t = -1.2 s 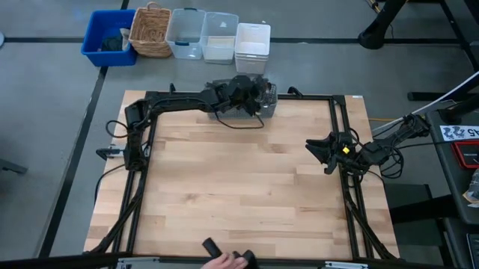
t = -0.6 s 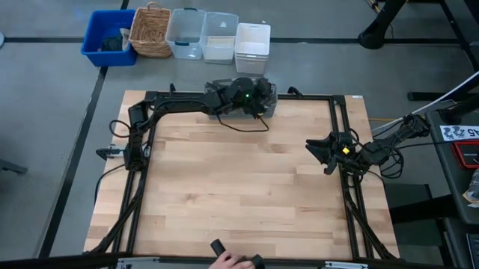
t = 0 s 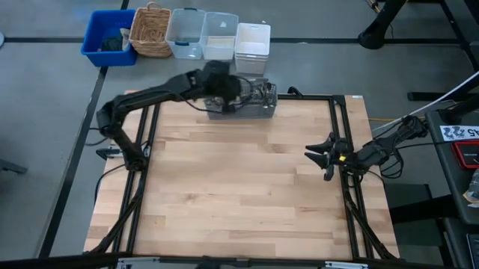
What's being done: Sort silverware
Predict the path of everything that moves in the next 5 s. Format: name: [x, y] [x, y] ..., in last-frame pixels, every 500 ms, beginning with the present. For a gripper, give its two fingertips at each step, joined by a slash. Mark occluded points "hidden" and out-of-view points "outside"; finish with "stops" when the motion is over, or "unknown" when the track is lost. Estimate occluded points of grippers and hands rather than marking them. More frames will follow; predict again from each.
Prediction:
robot's left gripper: [243, 84]/[243, 89] [212, 115]/[213, 119] [204, 130]/[204, 133] [196, 132]/[197, 136] [191, 133]/[192, 137] stops
robot's right gripper: [304, 154]/[305, 148] [306, 152]/[307, 146] [306, 151]/[308, 145] [309, 144]/[312, 139] [306, 157]/[308, 151] [302, 161]/[303, 155] [303, 150]/[303, 144] [296, 146]/[297, 140] [294, 156]/[295, 150] [295, 155]/[295, 150] [301, 149]/[301, 143]

